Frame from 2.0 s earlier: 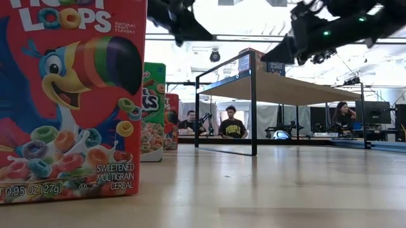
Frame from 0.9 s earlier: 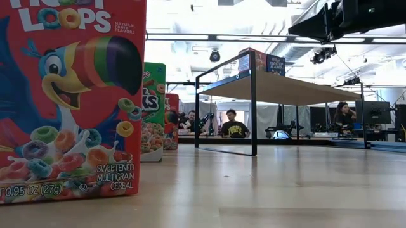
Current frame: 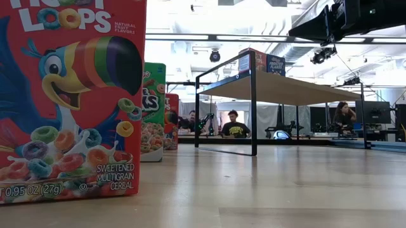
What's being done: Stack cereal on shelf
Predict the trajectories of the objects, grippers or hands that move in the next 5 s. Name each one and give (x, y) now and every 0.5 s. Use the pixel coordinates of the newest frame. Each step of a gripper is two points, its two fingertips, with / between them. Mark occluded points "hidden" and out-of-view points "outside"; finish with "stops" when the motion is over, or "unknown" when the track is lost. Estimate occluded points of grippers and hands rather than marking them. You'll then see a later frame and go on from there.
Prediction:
green Apple Jacks box: hidden hidden hidden hidden hidden hidden (147, 41) (192, 38) (220, 40) (224, 47) (227, 54)
robot's left gripper: (78, 93)/(94, 94) (82, 94)/(95, 95) (88, 95)/(100, 95) (89, 95)/(100, 95) (90, 95)/(99, 95) (108, 64)/(116, 61) (153, 27)/(160, 22) (195, 16)/(200, 7) (209, 28)/(215, 20) (210, 34)/(216, 27) (209, 35)/(217, 26)

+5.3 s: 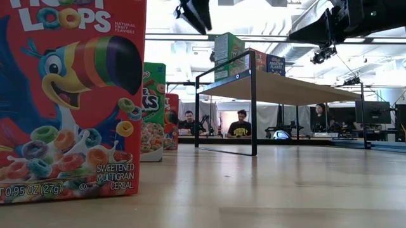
robot's left gripper: (203, 29)/(208, 25) (212, 43)/(213, 43) (215, 48)/(215, 48) (215, 49)/(215, 49) (214, 51)/(214, 51) (220, 57)/(220, 57) (206, 46)/(206, 46) (159, 78)/(160, 78) (157, 94)/(162, 93) (155, 102)/(161, 104) (155, 107)/(160, 109)
robot's right gripper: (289, 37)/(289, 37) (282, 54)/(282, 54) (251, 59)/(251, 59) (237, 73)/(237, 73) (237, 75)/(237, 75) (239, 70)/(239, 70) (241, 73)/(241, 73) (247, 48)/(247, 48) (249, 45)/(249, 45) stops

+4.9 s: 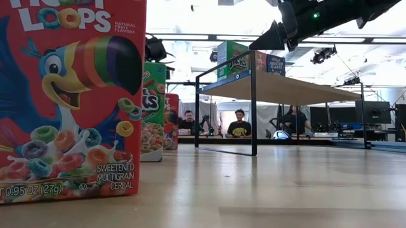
blue Frosted Flakes box: hidden hidden hidden (172, 14) (193, 30) (227, 63) (234, 99) (225, 107) (219, 112) stops
robot's left gripper: (155, 105)/(160, 107) (157, 108)/(160, 109) (153, 91)/(155, 92) (154, 30)/(154, 25) outside (216, 49)/(219, 37) (221, 71)/(226, 60) (202, 15)/outside (176, 21)/(176, 13) (169, 43)/(170, 38) (163, 53)/(165, 49)
robot's right gripper: (250, 47)/(250, 47) (249, 47)/(249, 47) (249, 46)/(249, 46) (264, 28)/(264, 28) (289, 6)/(289, 6) (296, 11)/(296, 11) (298, 16)/(298, 16) (295, 15)/(290, 24) (274, 0)/(263, 25) (230, 36)/(231, 52) (218, 67)/(221, 78)

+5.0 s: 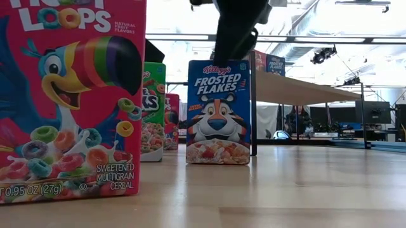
blue Frosted Flakes box: (219, 112) (217, 113) (226, 67) (310, 14) (292, 39) (292, 50) (292, 62) (291, 65) stops
robot's left gripper: (163, 53)/(165, 49) (162, 53)/(164, 49) (162, 53)/(163, 49) (169, 47)/(170, 42) (174, 52)/(174, 47) (174, 57)/(175, 53) stops
robot's right gripper: (218, 67)/(221, 78) (224, 80)/(226, 87) (238, 35)/(235, 48) outside (300, 23)/(293, 26) (301, 48)/(295, 50) (299, 58)/(292, 59) (293, 53)/(287, 52) (296, 29)/(295, 33) (304, 75)/(304, 75) (303, 87)/(303, 87)

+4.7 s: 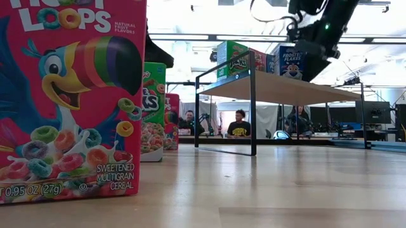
blue Frosted Flakes box: (290, 66) (287, 65) (289, 65) (285, 66) (282, 66) stops
robot's left gripper: (174, 57)/(174, 53) (174, 57)/(174, 53) (173, 61)/(173, 57) (173, 60)/(173, 59) (173, 59)/(173, 59) (173, 59)/(173, 59) (171, 64)/(171, 64) (155, 75)/(157, 71) (143, 88)/(149, 83) (150, 88)/(155, 84) (150, 88)/(156, 83)
robot's right gripper: (303, 84)/(303, 84) (301, 87)/(301, 87) (300, 88)/(300, 88) (291, 89)/(291, 89) (289, 81)/(289, 81) (285, 81)/(285, 81) (285, 70)/(285, 70) (287, 57)/(288, 58) stops

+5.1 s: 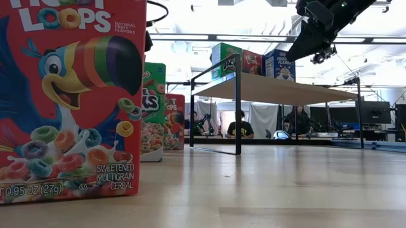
red Froot Loops box: (166, 122) (166, 122) (164, 122) (166, 82) (169, 53) (174, 48) (179, 49) (181, 48) (180, 44) (185, 17) (236, 5)
robot's left gripper: (149, 91)/(155, 87) (153, 99)/(158, 98) (156, 97)/(159, 97) (156, 59)/(156, 53) (158, 34)/(156, 25) (168, 26)/(167, 17) (173, 26)/(172, 18) (174, 26)/(172, 17) (173, 22)/(172, 11) outside (154, 4)/outside
robot's right gripper: (286, 57)/(288, 60) (286, 57)/(288, 60) (285, 56)/(287, 60) (266, 20)/(265, 31) outside/(231, 18) outside/(199, 15) (185, 17)/(187, 30) (186, 18)/(187, 29) (186, 17)/(186, 26) outside/(189, 4) outside

